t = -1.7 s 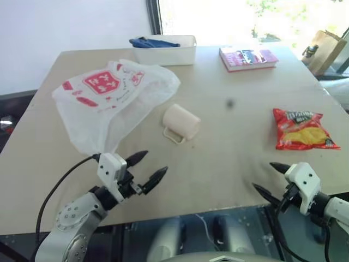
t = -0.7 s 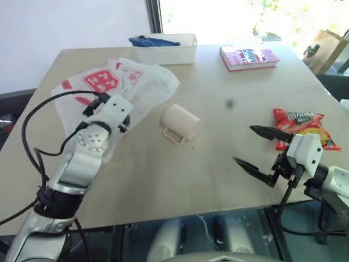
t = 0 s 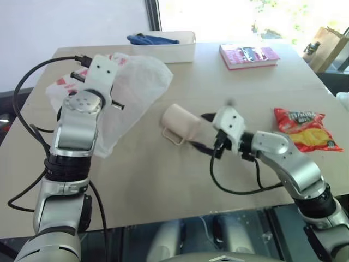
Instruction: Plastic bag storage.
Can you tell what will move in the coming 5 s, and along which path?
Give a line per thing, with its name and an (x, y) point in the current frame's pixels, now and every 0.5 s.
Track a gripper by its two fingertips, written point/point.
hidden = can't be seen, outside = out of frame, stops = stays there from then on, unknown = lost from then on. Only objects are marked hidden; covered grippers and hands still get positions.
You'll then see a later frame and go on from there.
white plastic bag with red print: (107, 96) (107, 96) (106, 97) (117, 97) (132, 98) (146, 100) (153, 99) (158, 98) stops
pale pink mug: (181, 123) (186, 117) (190, 111) (185, 104) (172, 99) (159, 94) (155, 92) (159, 94) (164, 99) stops
red chip bag: (304, 130) (301, 129) (299, 127) (298, 127) (295, 126) (292, 125) (295, 126) stops
left gripper: (107, 79)/(111, 80) (109, 79)/(112, 80) (110, 79)/(113, 80) (120, 77)/(123, 78) (135, 75)/(138, 76) (151, 72)/(153, 74) (156, 73)/(158, 75) (158, 75)/(160, 78) (162, 78)/(164, 80) (165, 79)/(167, 81) (160, 78)/(163, 80)
right gripper: (200, 115)/(188, 141) (193, 117)/(185, 143) (186, 120)/(183, 144) (178, 114)/(176, 134) (166, 107)/(165, 123) (153, 100)/(153, 113) (174, 93)/(167, 111) (221, 86)/(204, 111) (296, 114)/(280, 128) (296, 135)/(300, 151) (291, 130)/(297, 146)

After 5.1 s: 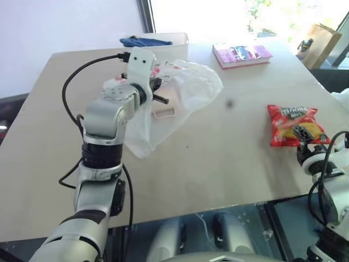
white plastic bag with red print: (159, 99) (158, 99) (158, 99) (159, 99) (159, 98) (163, 98) (180, 99) (190, 101) (193, 106) stops
pale pink mug: (162, 101) (163, 101) (163, 101) (162, 100) (162, 98) (161, 97) (177, 98) (188, 99) (188, 99) hidden hidden
red chip bag: (297, 126) (291, 123) (259, 123) (196, 115) (161, 100) (163, 105) (181, 116) (193, 122) stops
left gripper: (160, 78)/(162, 80) (158, 76)/(160, 79) (159, 75)/(161, 77) (165, 72)/(168, 75) (172, 72)/(174, 74) (165, 75)/(168, 77) (171, 73)/(173, 76) (178, 68)/(181, 71) (184, 67)/(197, 74) (163, 124)/(168, 135) (178, 147)/(185, 161)
right gripper: (293, 126)/(299, 143) (289, 126)/(292, 135) (260, 127)/(262, 132) (197, 116)/(199, 120) (157, 93)/(158, 98) (178, 95)/(167, 98) (193, 100)/(175, 109) (231, 94)/(212, 114) (267, 93)/(243, 111) (260, 108)/(250, 114) (256, 109)/(251, 112)

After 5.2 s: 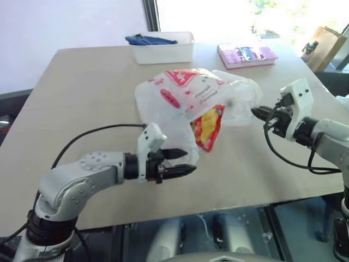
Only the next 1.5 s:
white plastic bag with red print: (193, 107) (193, 99) (199, 35) (208, 30)
pale pink mug: hidden hidden (177, 46) (183, 37)
red chip bag: (197, 122) (198, 121) (203, 60) (202, 52)
left gripper: (188, 153)/(197, 168) (203, 124)/(206, 126) outside outside
right gripper: (254, 108)/(251, 110) (248, 98)/(246, 100) outside outside

